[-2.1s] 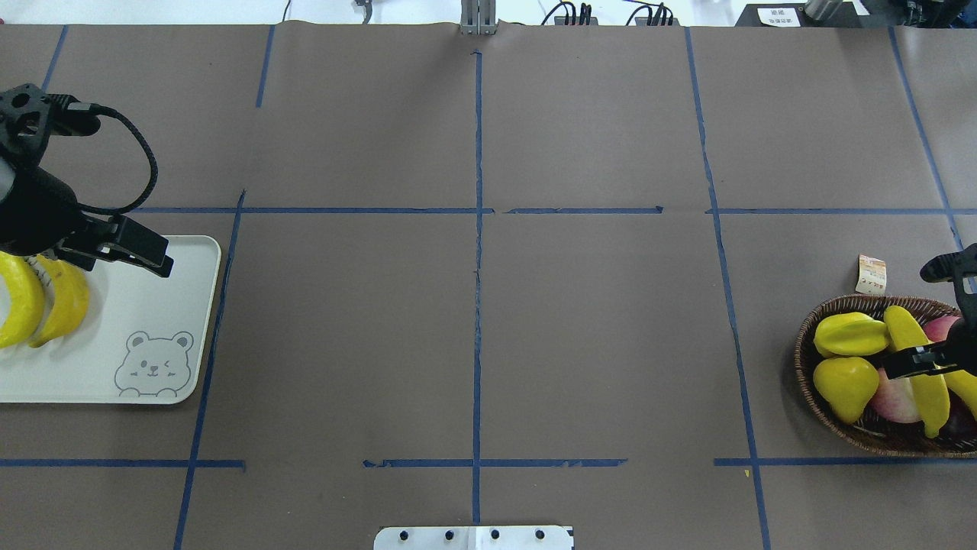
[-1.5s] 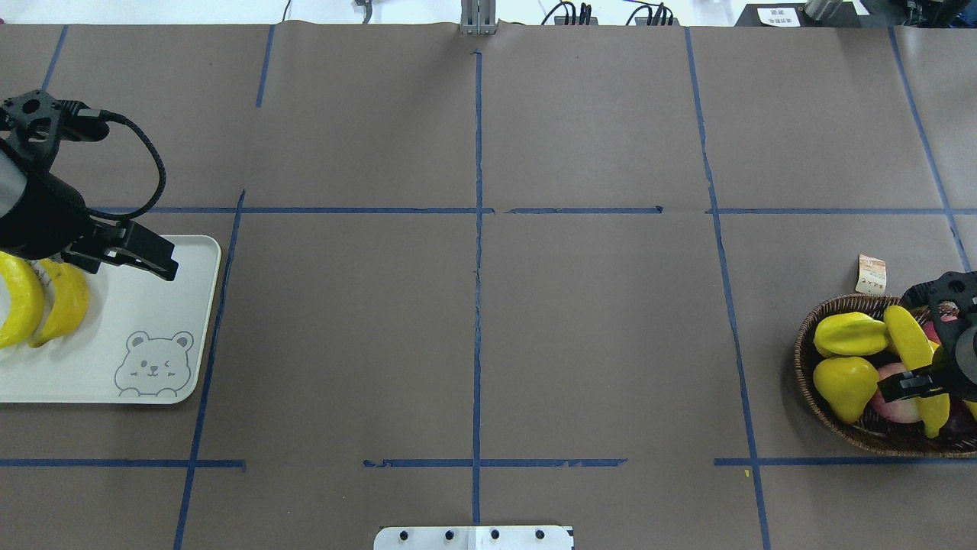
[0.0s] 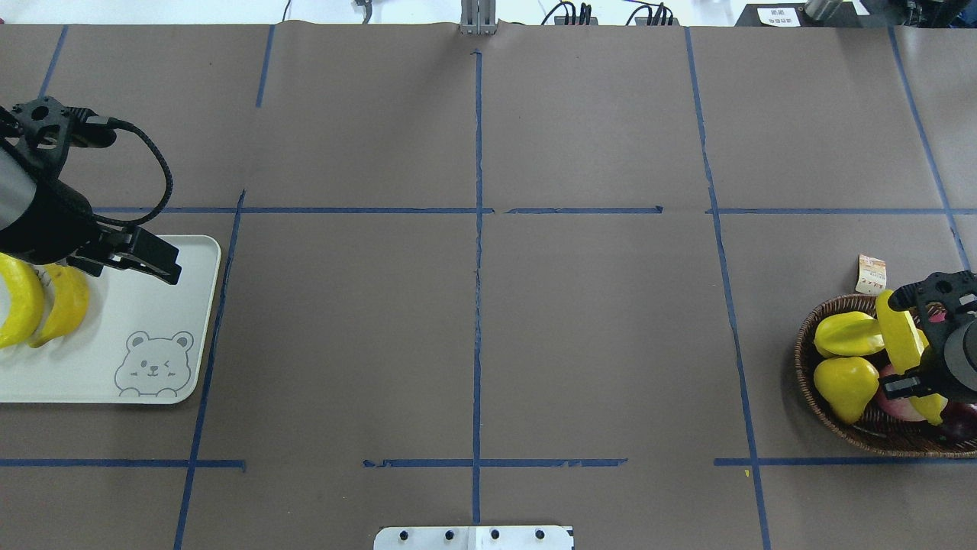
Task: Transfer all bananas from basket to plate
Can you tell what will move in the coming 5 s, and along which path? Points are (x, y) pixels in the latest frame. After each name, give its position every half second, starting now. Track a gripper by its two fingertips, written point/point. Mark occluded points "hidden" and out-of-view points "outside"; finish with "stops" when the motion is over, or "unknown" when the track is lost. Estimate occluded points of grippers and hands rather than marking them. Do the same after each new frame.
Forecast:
yellow banana: (907, 354) (885, 337) (841, 312) (801, 294) (751, 282) (680, 280) (585, 288) (520, 298) (489, 309) (481, 311) (478, 313)
robot's left gripper: (104, 269)/(175, 276) (108, 272)/(179, 279) (114, 273)/(185, 282) (158, 286)/(228, 293) (225, 291)/(293, 296) (314, 275)/(376, 266) (387, 269)/(447, 251) (422, 259)/(480, 233) (440, 260)/(498, 235) (465, 281)/(515, 258) (484, 285)/(524, 265)
robot's right gripper: (896, 390)/(926, 383) (865, 370)/(896, 366) (803, 337)/(830, 339) (764, 313)/(782, 321) (723, 294)/(735, 305) (653, 297)/(665, 308) (541, 299)/(558, 310) (466, 322)/(486, 332) (444, 332)/(465, 342) (438, 331)/(459, 341) (435, 331)/(457, 342)

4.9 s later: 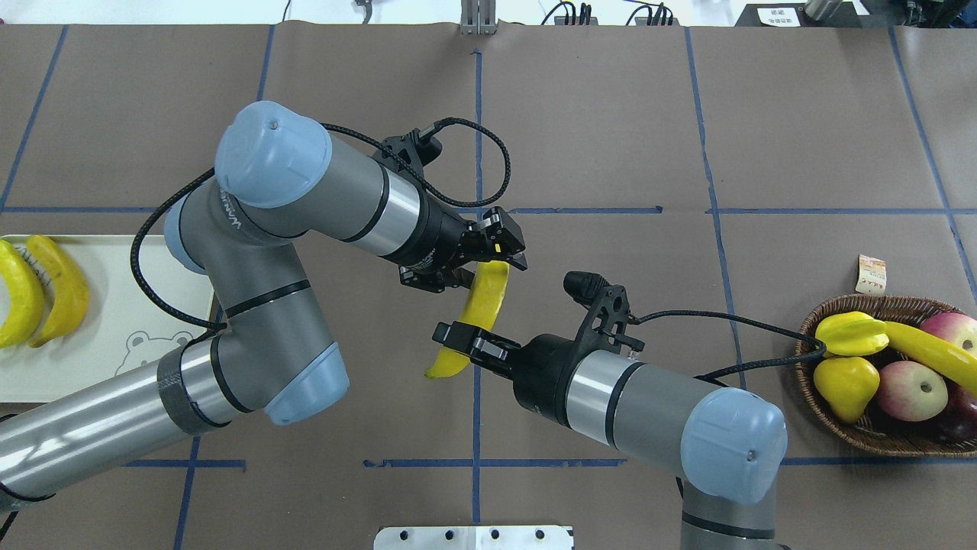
yellow banana: (478, 313) (479, 312) (477, 310) (459, 305) (411, 293) (335, 272) (247, 268) (169, 287) (149, 278) (123, 284) (104, 291)
robot's left gripper: (483, 285)/(524, 265) (493, 283)/(516, 271) (491, 282)/(513, 271) (479, 277)/(500, 266) (426, 256)/(445, 246) (347, 237)/(367, 229) (260, 231)/(284, 227) (178, 253)/(204, 247) (145, 241)/(168, 228) (113, 247)/(130, 231) (88, 265)/(104, 250)
robot's right gripper: (436, 331)/(457, 342) (435, 331)/(456, 341) (433, 326)/(463, 341) (432, 320)/(480, 344) (452, 321)/(507, 346) (531, 310)/(595, 336) (607, 301)/(678, 319) (653, 295)/(728, 302) stops

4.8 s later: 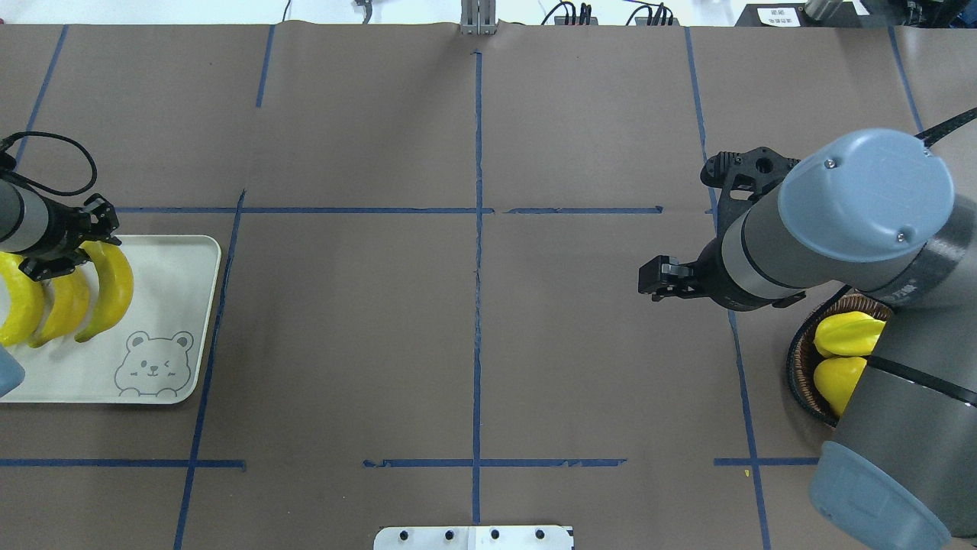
robot's left gripper: (98, 257)/(114, 242) (83, 269)/(98, 254) (68, 266)/(88, 247) (45, 262)/(90, 224) (63, 255)/(114, 219) (66, 252)/(133, 230) (115, 271)/(185, 258) (134, 282)/(203, 271) (138, 284)/(207, 274) (140, 288)/(209, 277) (143, 290)/(212, 280)
robot's right gripper: (657, 294)/(732, 301) (656, 294)/(731, 301) (654, 293)/(729, 301) (653, 293)/(728, 300) (661, 293)/(736, 301) (699, 304)/(776, 307) (748, 311)/(826, 306) (810, 318)/(888, 305) (867, 331)/(938, 313) (918, 354)/(973, 331) (938, 367)/outside

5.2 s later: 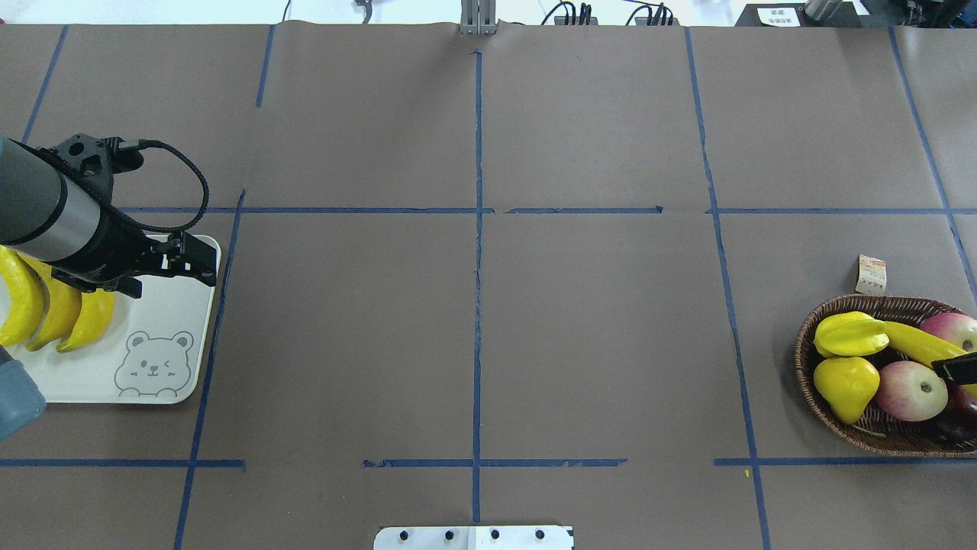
large yellow banana: (936, 356) (936, 356) (936, 356) (936, 356) (936, 356) (936, 356) (935, 352) (933, 337) (933, 304) (905, 278) (831, 270)
robot's left gripper: (143, 291)/(212, 280) (144, 293)/(213, 280) (145, 294)/(214, 282) (147, 297)/(216, 285) (149, 299)/(217, 287) (149, 299)/(217, 287) (149, 300)/(217, 288) (149, 299)/(218, 287) (156, 297)/(224, 286) (183, 294)/(250, 283) (214, 294)/(281, 286)
robot's right gripper: (934, 370)/outside (947, 373)/outside (975, 371)/outside (970, 383)/outside (958, 403)/outside (959, 401)/outside (963, 394)/outside (966, 376)/outside (958, 351)/outside (905, 313)/(930, 304) (818, 301)/(841, 297)

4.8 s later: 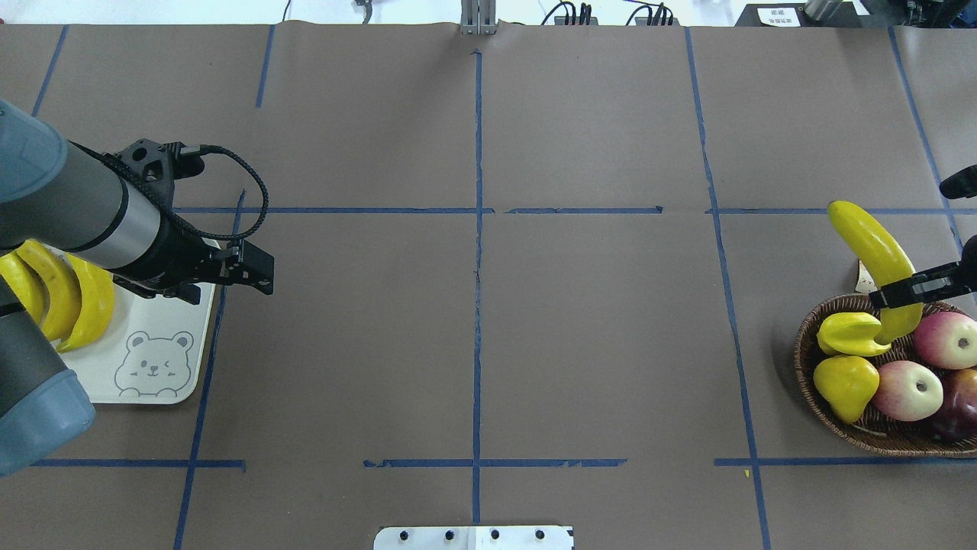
large yellow banana: (882, 267) (771, 273) (694, 275) (600, 286) (565, 297) (543, 315) (535, 320) (533, 321) (533, 320) (536, 322) (522, 319)
robot's left gripper: (202, 296)/(269, 287) (233, 292)/(299, 285) (302, 288)/(364, 277) (378, 287)/(433, 264) (427, 280)/(480, 251) (483, 288)/(534, 253) (515, 298)/(566, 263) (525, 300)/(570, 270) (531, 298)/(564, 276) (537, 294)/(559, 278) (525, 290)/(546, 276)
robot's right gripper: (869, 301)/(894, 295) (752, 302)/(774, 301) (636, 304)/(659, 306) (577, 314)/(599, 318) (532, 331)/(552, 336) (517, 347)/(537, 351) (511, 349)/(531, 353) (507, 349)/(527, 353) (506, 349)/(526, 353) (503, 345)/(527, 351) (496, 340)/(542, 351)

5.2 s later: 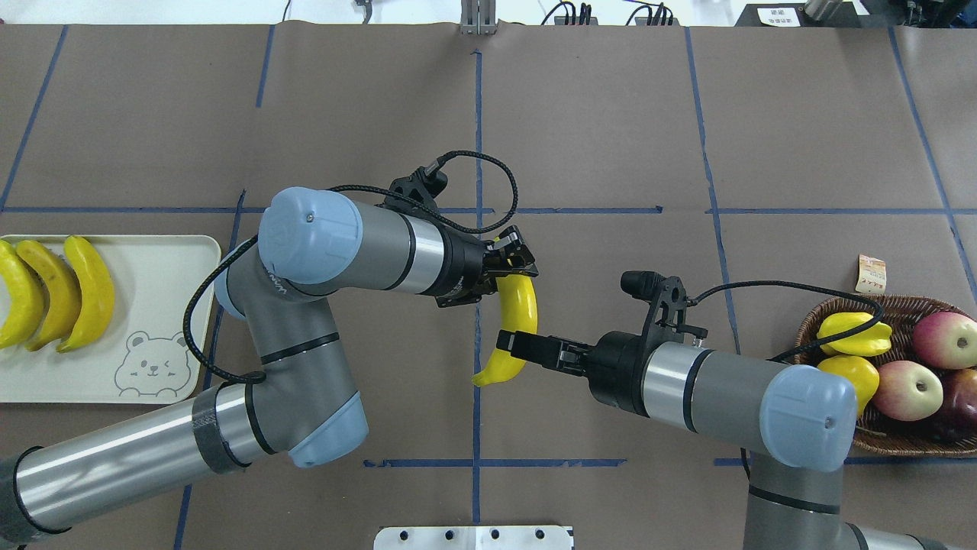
large yellow banana: (514, 318) (457, 316) (399, 313) (340, 308) (276, 290) (211, 261) (147, 230) (131, 236) (126, 250) (131, 268) (134, 273)
robot's left gripper: (512, 285)/(533, 271) (452, 266)/(470, 252) (399, 263)/(421, 252) (348, 277)/(374, 269) (279, 258)/(308, 251) (186, 203)/(213, 190) (124, 193)/(145, 175) (100, 225)/(117, 206) (102, 233)/(116, 213) (97, 249)/(112, 225) (85, 270)/(117, 223)
robot's right gripper: (499, 338)/(545, 349) (524, 327)/(575, 340) (596, 315)/(655, 334) (669, 325)/(741, 338) (753, 315)/(830, 312) (817, 309)/(894, 300) stops

